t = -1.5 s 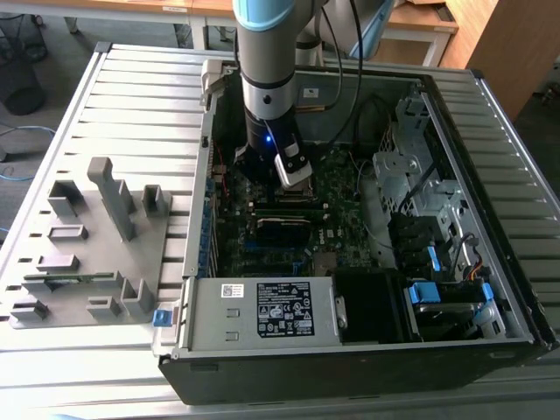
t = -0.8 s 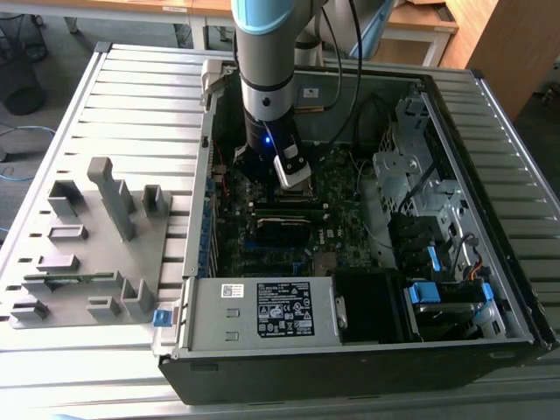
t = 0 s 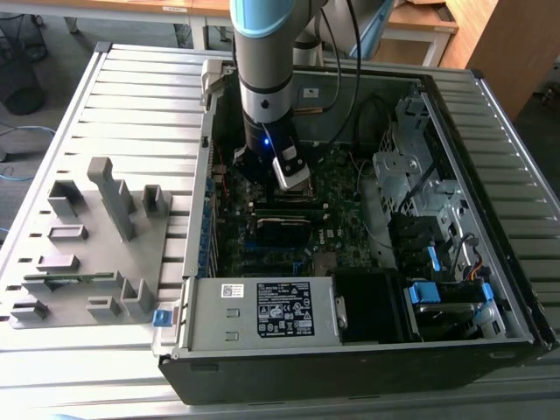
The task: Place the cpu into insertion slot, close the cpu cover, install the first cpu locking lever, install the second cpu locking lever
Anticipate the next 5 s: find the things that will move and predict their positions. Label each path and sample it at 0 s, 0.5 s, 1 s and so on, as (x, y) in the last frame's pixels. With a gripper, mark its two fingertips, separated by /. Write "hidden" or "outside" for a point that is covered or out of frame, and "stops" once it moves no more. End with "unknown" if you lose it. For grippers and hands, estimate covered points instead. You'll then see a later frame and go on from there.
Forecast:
gripper: (257, 200)/(257, 200) (257, 200)/(257, 200) (257, 199)/(257, 199) (257, 197)/(257, 197) (257, 196)/(257, 196) (257, 196)/(257, 196) (257, 196)/(257, 196) (257, 194)/(257, 194) (257, 192)/(257, 192) (257, 189)/(257, 189) (257, 187)/(257, 187)

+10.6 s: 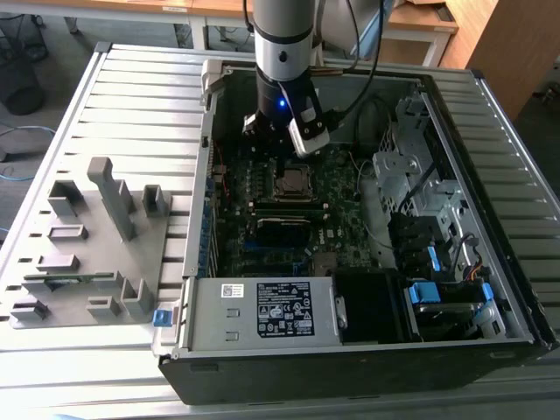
gripper: (266, 180)/(266, 180) (270, 180)/(270, 180) (272, 180)/(272, 180) (272, 182)/(272, 182) (272, 184)/(272, 184) (271, 187)/(271, 187) (267, 189)/(267, 189) (266, 190)/(266, 190) (266, 191)/(266, 191) (266, 193)/(266, 193) (265, 196)/(265, 196)

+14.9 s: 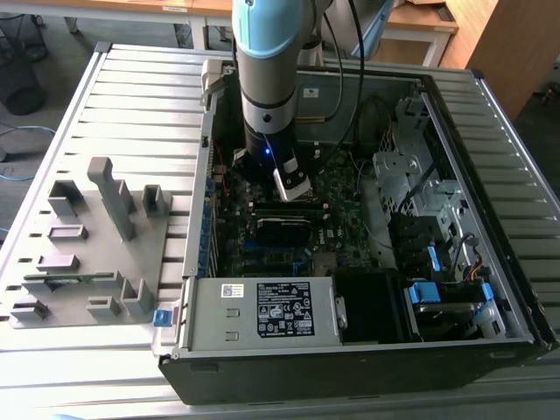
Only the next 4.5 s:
gripper: (256, 198)/(256, 198) (256, 198)/(256, 198) (254, 197)/(254, 197) (254, 198)/(254, 198) (254, 198)/(254, 198) (254, 198)/(254, 198) (254, 195)/(254, 195) (254, 190)/(254, 190) (254, 185)/(254, 185) (254, 185)/(254, 185)

